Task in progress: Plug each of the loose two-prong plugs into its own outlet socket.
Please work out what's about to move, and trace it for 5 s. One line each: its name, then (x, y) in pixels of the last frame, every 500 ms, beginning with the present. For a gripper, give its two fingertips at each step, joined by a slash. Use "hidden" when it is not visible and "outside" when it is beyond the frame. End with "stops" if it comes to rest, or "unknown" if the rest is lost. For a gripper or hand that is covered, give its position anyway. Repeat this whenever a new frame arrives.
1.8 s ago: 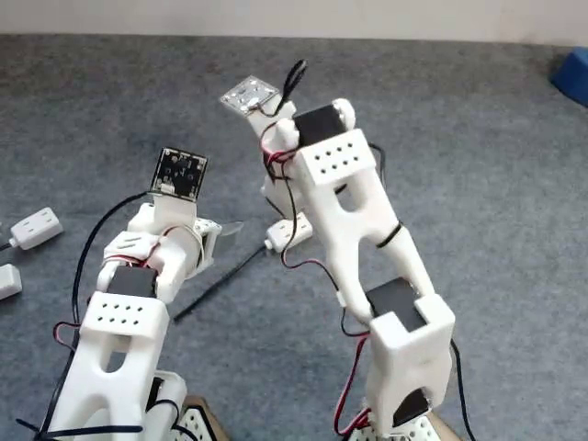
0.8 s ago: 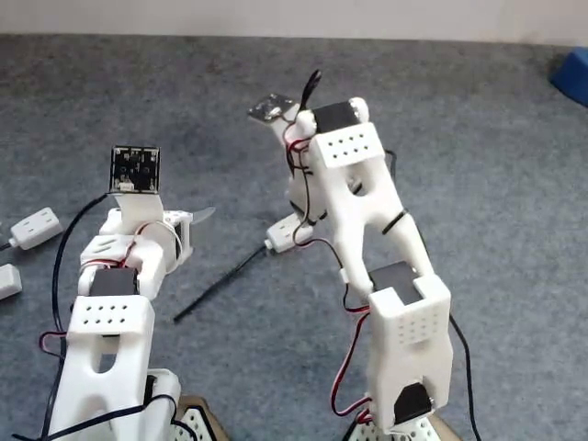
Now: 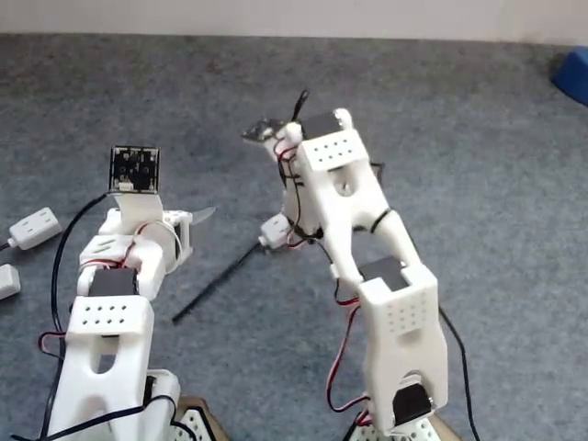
white two-prong plug with black cord: (312, 232) (317, 208) (315, 216) (315, 215) (321, 197) hidden (311, 280) hidden hidden (283, 274) (269, 273)
left gripper: (150, 211)/(215, 209) (150, 211)/(215, 209) (150, 212)/(216, 209) (154, 213)/(219, 212) (161, 215)/(226, 217) (179, 218)/(240, 224) (197, 221)/(258, 234) (212, 229)/(274, 247) (224, 237)/(283, 259) (198, 231)/(257, 243) (101, 234)/(166, 225)
right gripper: (299, 237)/(311, 228) (303, 213)/(316, 204) (300, 221)/(313, 212) (295, 218)/(308, 208) (288, 197)/(302, 187) (281, 232)/(295, 222) (280, 257)/(294, 247) (285, 256)/(299, 246) (281, 257)/(294, 247) (260, 258)/(273, 248) (234, 262)/(246, 252)

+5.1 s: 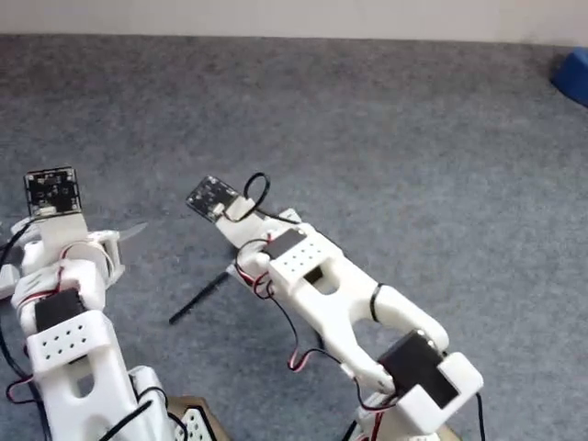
white two-prong plug with black cord: (266, 274) hidden hidden hidden hidden (301, 252) (317, 283) (313, 285) (317, 289) (318, 255) (320, 220)
left gripper: (81, 236)/(147, 223) (58, 245)/(123, 228) (69, 244)/(137, 234) (73, 244)/(142, 236) (77, 243)/(146, 237) (124, 241)/(192, 246) (190, 229)/(261, 242) (210, 221)/(281, 236) (211, 230)/(280, 246) (191, 224)/(262, 230) (174, 223)/(245, 224)
right gripper: (229, 263)/(241, 253) (220, 263)/(232, 253) (218, 259)/(230, 249) (217, 258)/(229, 248) (216, 257)/(228, 247) (278, 237)/(291, 227) (294, 259)/(307, 248) (289, 260)/(303, 250) (290, 262)/(304, 251) (295, 232)/(309, 222) (304, 207)/(318, 201)

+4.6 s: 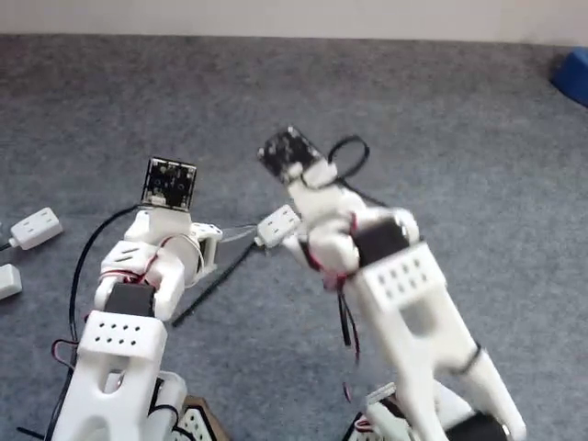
white outlet socket with black cord: (270, 233) (270, 233) (270, 233) (270, 233) (270, 233) (270, 233) (270, 233) (270, 233) (270, 233) (277, 229) (282, 226)
white two-prong plug with black cord: (318, 246) (321, 214) (324, 181) (294, 220) (263, 265) (263, 265) (264, 264) (270, 261) (276, 257) (290, 258) (302, 258)
left gripper: (187, 221)/(257, 225) (171, 224)/(242, 223) (155, 226)/(227, 222) (152, 226)/(224, 221) (143, 226)/(215, 218) (109, 226)/(180, 203) (111, 227)/(182, 206) (115, 228)/(187, 209) (119, 230)/(191, 213) (125, 231)/(197, 215) (130, 232)/(201, 217)
right gripper: (296, 225)/(310, 215) (305, 203)/(320, 197) (315, 181)/(330, 179) (312, 190)/(334, 189) (298, 212)/(326, 208) (256, 248)/(288, 237) (253, 269)/(280, 257) (262, 261)/(281, 260) (271, 252)/(282, 264) (285, 252)/(295, 263) (297, 252)/(306, 262)

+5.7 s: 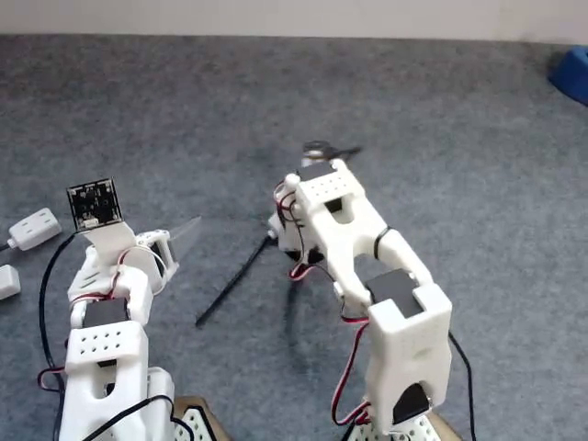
white two-prong plug with black cord: (305, 256) (311, 246) hidden hidden hidden hidden hidden hidden hidden (300, 200) (317, 193)
left gripper: (130, 232)/(201, 217) (132, 232)/(203, 219) (158, 244)/(232, 246) (176, 250)/(251, 260) (180, 246)/(255, 255) (180, 247)/(253, 253) (183, 250)/(255, 257) (186, 253)/(258, 260) (182, 257)/(253, 264) (167, 262)/(236, 268) (164, 260)/(232, 266)
right gripper: (298, 255)/(312, 253) (300, 248)/(311, 237) (271, 256)/(283, 245) (258, 261)/(270, 250) (266, 264)/(278, 253) (270, 264)/(282, 253) (272, 259)/(284, 248) (273, 254)/(285, 243) (275, 238)/(287, 227) (277, 205)/(290, 194) (300, 198)/(313, 187)

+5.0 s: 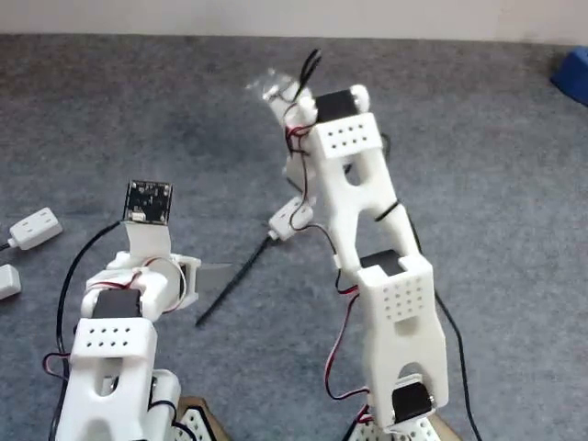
white two-prong plug with black cord: (317, 193) (309, 201) (307, 207) (300, 203) (299, 207) (299, 212) (300, 218) (300, 225) (303, 220) (307, 227) (309, 235)
right gripper: (300, 198)/(313, 187) (294, 208)/(307, 197) (292, 213)/(305, 202) (286, 209)/(298, 198) (285, 212)/(298, 201) (287, 216)/(300, 206) (289, 221)/(302, 211) (289, 228)/(302, 218) (290, 222)/(303, 212) (293, 229)/(306, 219) (296, 236)/(309, 226)

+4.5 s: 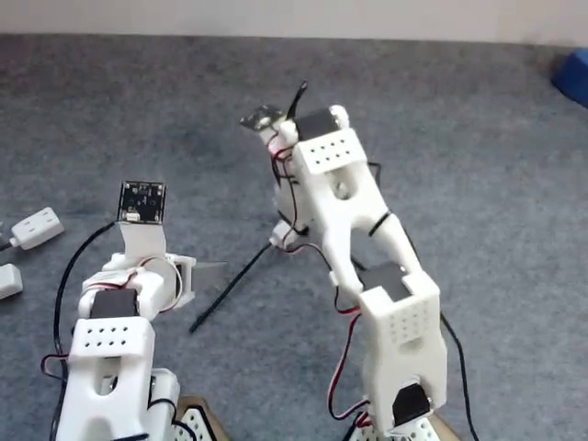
white two-prong plug with black cord: (307, 227) (309, 235) (321, 240) (338, 256) (341, 279) (341, 282) (340, 285) (340, 285) (333, 274) (318, 255) (303, 237)
left gripper: (159, 259)/(228, 263) (159, 259)/(228, 263) (157, 256)/(226, 259) (176, 250)/(244, 258) (219, 244)/(281, 257) (246, 233)/(293, 241) (274, 221)/(305, 226) (282, 223)/(307, 220) (187, 188)/(210, 198) (177, 197)/(207, 203) (167, 206)/(204, 208)
right gripper: (293, 229)/(306, 219) (296, 236)/(309, 226) (309, 240)/(322, 230) (326, 252)/(339, 242) (326, 272)/(340, 263) (326, 275)/(340, 266) (326, 278)/(340, 269) (326, 278)/(340, 269) (316, 273)/(329, 263) (302, 254)/(315, 244) (288, 235)/(301, 224)

